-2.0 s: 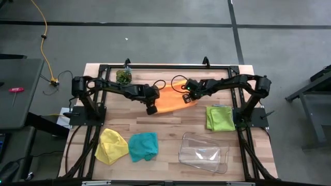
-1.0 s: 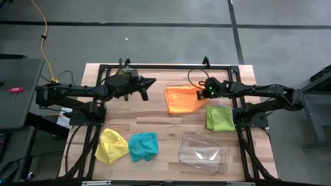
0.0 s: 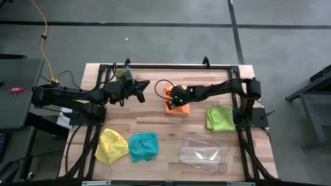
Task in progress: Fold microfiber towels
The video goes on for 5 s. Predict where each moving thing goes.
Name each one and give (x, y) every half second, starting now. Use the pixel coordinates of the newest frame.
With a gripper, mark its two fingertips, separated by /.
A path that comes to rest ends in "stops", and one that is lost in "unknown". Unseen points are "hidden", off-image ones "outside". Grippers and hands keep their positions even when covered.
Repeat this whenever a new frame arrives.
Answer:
orange microfiber towel: (176, 100) (176, 100) (176, 100) (176, 100) (176, 100) (177, 99) (192, 105) (208, 112) (218, 116) (220, 117) (221, 117)
robot's right gripper: (174, 103)/(174, 103) (169, 106)/(172, 105) (182, 99)/(188, 96) (184, 100)/(190, 99) (181, 104)/(186, 103) (183, 102)/(184, 102) (196, 100)/(196, 100) (216, 112)/(216, 112) (229, 116)/(229, 116) (231, 116)/(231, 116) (230, 117)/(234, 116)

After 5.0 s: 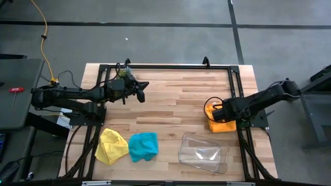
teal microfiber towel: (143, 146) (143, 146) (143, 146) (143, 146) (143, 146) (144, 143) (148, 129) (153, 118) (157, 107) (159, 102) (159, 102)
robot's left gripper: (149, 83)/(149, 83) (151, 87)/(151, 87) (143, 95)/(143, 95) (145, 98)/(145, 100) (138, 133)/(135, 140) (135, 136)/(133, 141) (149, 117)/(149, 118) (161, 83)/(161, 83) (155, 102)/(155, 102) (151, 112)/(151, 112) (152, 111)/(152, 111)
robot's right gripper: (230, 117)/(234, 116) (213, 113)/(219, 110) (175, 106)/(177, 102) (175, 107)/(176, 102) (175, 109)/(176, 104) (176, 109)/(177, 104) (176, 109)/(177, 104) (175, 107)/(177, 102) (176, 107)/(178, 103) (178, 112)/(179, 107) (170, 107)/(172, 104)

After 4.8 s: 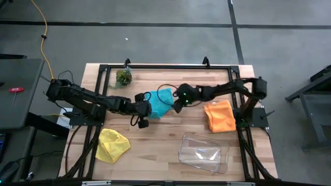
teal microfiber towel: (159, 102) (159, 102) (159, 102) (160, 102) (162, 101) (166, 108) stops
robot's left gripper: (152, 111)/(152, 111) (152, 111)/(152, 111) (153, 111)/(153, 111) (153, 111)/(153, 111) (151, 105)/(152, 108) (153, 113)/(154, 121) (162, 106)/(163, 113) (168, 112)/(168, 118) (167, 122)/(167, 123) (160, 115)/(160, 115) (165, 130)/(165, 131)
robot's right gripper: (172, 107)/(174, 104) (170, 104)/(172, 101) (170, 106)/(172, 103) (171, 105)/(172, 104) (176, 103)/(176, 103) (183, 119)/(183, 119) (182, 120)/(182, 120) (179, 114)/(179, 114) (179, 113)/(179, 113) (183, 114)/(183, 114) (183, 113)/(183, 113)

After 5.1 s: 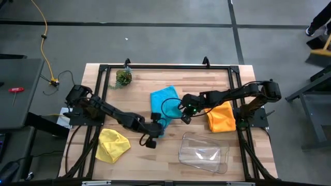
teal microfiber towel: (166, 108) (166, 108) (166, 107) (166, 107) (166, 107) (166, 107) (166, 108) (166, 108) (166, 107) (165, 107) (161, 92)
robot's left gripper: (164, 131)/(164, 132) (165, 130)/(164, 138) (163, 130)/(162, 138) (164, 125)/(163, 133) (160, 127)/(160, 133) (154, 127)/(155, 133) (153, 127)/(155, 133) (154, 129)/(156, 132) (156, 130)/(157, 133) (154, 120)/(154, 120) (137, 75)/(137, 75)
robot's right gripper: (183, 113)/(183, 113) (183, 113)/(183, 113) (184, 111)/(184, 111) (183, 111)/(183, 111) (183, 111)/(183, 111) (183, 111)/(183, 111) (183, 111)/(183, 111) (183, 111)/(183, 111) (183, 111)/(183, 111) (183, 110)/(183, 110) (184, 88)/(184, 88)

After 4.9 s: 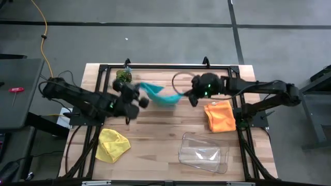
teal microfiber towel: (162, 96) (160, 76) (168, 67) (167, 84) (167, 101) (167, 100) stops
robot's left gripper: (141, 83)/(141, 83) (136, 61)/(136, 61) (145, 53)/(145, 53) (147, 84)/(147, 84) (148, 110)/(148, 110) (147, 97)/(147, 97) (146, 97)/(146, 97) (145, 95)/(145, 95) (143, 92)/(146, 93) (146, 86)/(150, 90) (151, 104)/(151, 104)
robot's right gripper: (184, 94)/(184, 94) (188, 69)/(188, 69) (193, 64)/(193, 64) (190, 90)/(190, 90) (192, 109)/(192, 109) (193, 94)/(193, 94) (191, 94)/(191, 94) (190, 94)/(190, 94) (188, 92)/(192, 91) (183, 95)/(187, 92) (181, 100)/(181, 100)

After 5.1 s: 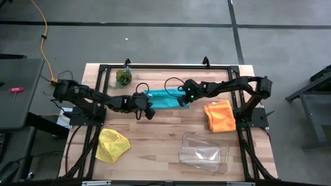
robot's left gripper: (152, 104)/(152, 104) (153, 106)/(153, 106) (153, 106)/(153, 106) (153, 106)/(153, 106) (153, 106)/(153, 106) (153, 106)/(153, 106) (152, 102)/(152, 102) (149, 88)/(149, 88) (151, 94)/(151, 94) stops
robot's right gripper: (180, 101)/(181, 101) (181, 97)/(181, 97) (181, 77)/(181, 77) (178, 98)/(178, 98) (180, 95)/(180, 95) (177, 73)/(177, 73) (185, 84)/(185, 84) (185, 91)/(186, 90) (184, 104)/(184, 104) (190, 101)/(190, 101) (185, 103)/(192, 103)

